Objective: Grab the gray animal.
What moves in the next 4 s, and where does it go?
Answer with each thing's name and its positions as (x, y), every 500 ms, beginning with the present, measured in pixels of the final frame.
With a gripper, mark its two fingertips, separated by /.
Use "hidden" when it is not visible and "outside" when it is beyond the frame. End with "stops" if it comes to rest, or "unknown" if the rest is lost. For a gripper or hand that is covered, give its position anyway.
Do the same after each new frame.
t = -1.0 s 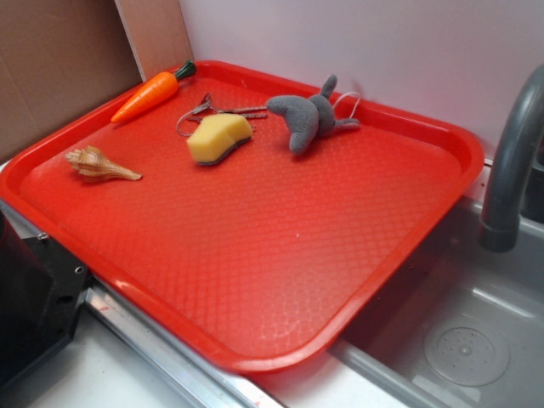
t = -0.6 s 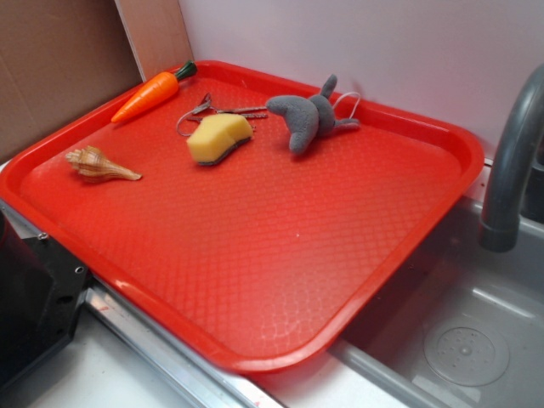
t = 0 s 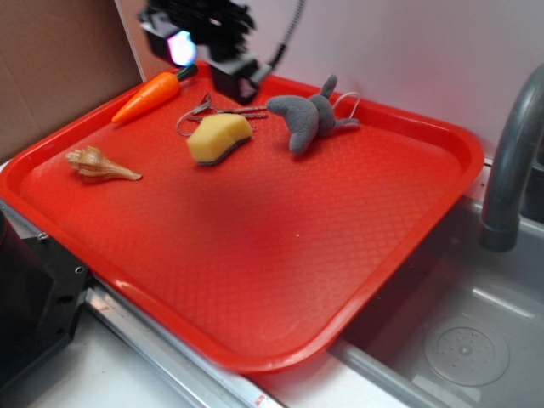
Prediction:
gray plush bunny: (309, 116) (312, 113) (325, 103) (333, 100) (333, 100) (331, 101) (280, 75) (217, 43) (144, 3)
robot's right gripper: (186, 70)/(236, 96) (294, 113)/(337, 140) (295, 111)/(338, 141) (269, 96)/(311, 119) (267, 79)/(308, 97) (304, 109)/(344, 129) (309, 120)/(342, 135) (238, 77)/(272, 90) (150, 19)/(188, 29)

